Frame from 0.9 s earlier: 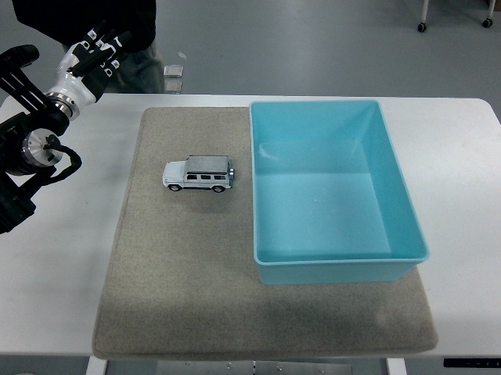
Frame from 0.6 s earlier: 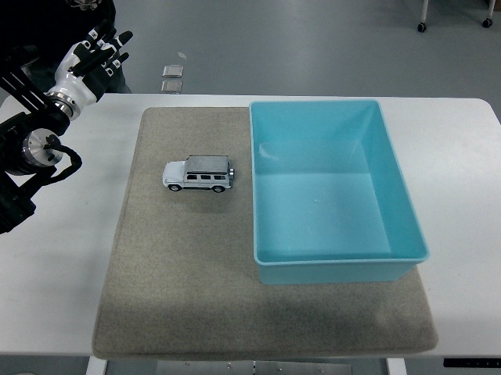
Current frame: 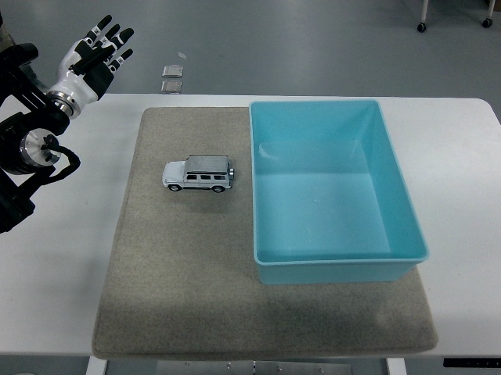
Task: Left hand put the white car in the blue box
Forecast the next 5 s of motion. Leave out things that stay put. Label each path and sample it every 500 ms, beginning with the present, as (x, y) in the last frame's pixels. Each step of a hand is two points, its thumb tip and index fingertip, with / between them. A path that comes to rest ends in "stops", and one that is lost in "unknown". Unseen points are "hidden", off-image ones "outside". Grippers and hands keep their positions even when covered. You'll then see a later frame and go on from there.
left robot hand: (132, 30)/(110, 16) (131, 37)/(108, 22) (132, 37)/(110, 24) (148, 54)/(128, 32) (194, 119)/(191, 64) (190, 171)/(208, 111) (191, 197)/(216, 138) (199, 196)/(221, 151) (206, 191)/(221, 157) (204, 189)/(217, 158) (203, 191)/(216, 160)

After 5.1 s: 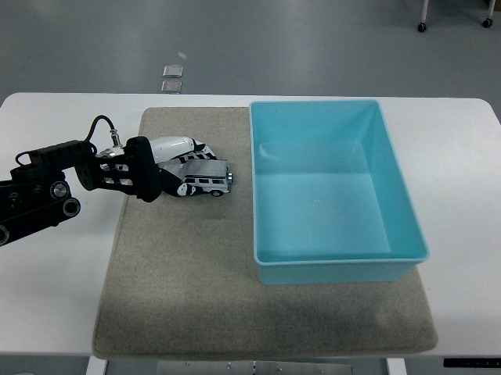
white toy car: (196, 177) (191, 121) (297, 108) (326, 212) (330, 226) (332, 232) stops
left robot hand: (203, 191)/(216, 160) (197, 137)/(210, 104) (297, 127)/(324, 89) (324, 231)/(352, 202) (326, 241)/(359, 214) (325, 210)/(371, 159) (279, 76)/(291, 48) (176, 1)/(157, 0) (123, 11)/(99, 2) (123, 36)/(103, 26) (125, 30)/(107, 20)

